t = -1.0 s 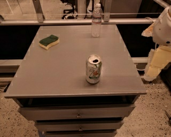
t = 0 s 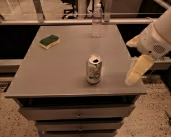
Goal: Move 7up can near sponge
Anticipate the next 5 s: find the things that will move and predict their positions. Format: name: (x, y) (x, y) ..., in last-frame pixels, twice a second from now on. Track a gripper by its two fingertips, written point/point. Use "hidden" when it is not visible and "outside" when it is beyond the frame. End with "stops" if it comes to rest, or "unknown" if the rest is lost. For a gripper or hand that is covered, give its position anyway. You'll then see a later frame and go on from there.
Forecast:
7up can: (94, 69) (94, 69) (94, 69) (94, 66) (95, 64) (103, 51) (97, 51) (83, 44) (69, 37) (62, 37) (59, 37)
robot gripper with yellow fingers: (128, 83)/(127, 44) (113, 84)/(113, 48) (97, 85)/(99, 51) (92, 77)/(96, 53) (87, 70)/(92, 55) (94, 56)/(100, 42) (89, 55)/(95, 41) (75, 48)/(80, 35) (61, 41)/(66, 29) (54, 39)/(59, 29) (50, 38)/(56, 29)

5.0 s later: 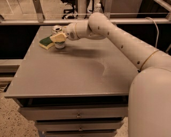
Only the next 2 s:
robot gripper with yellow fingers: (50, 38)/(56, 29) (49, 37)/(54, 29) (52, 38)/(60, 26) (58, 39)/(69, 23) (64, 40)/(78, 19)

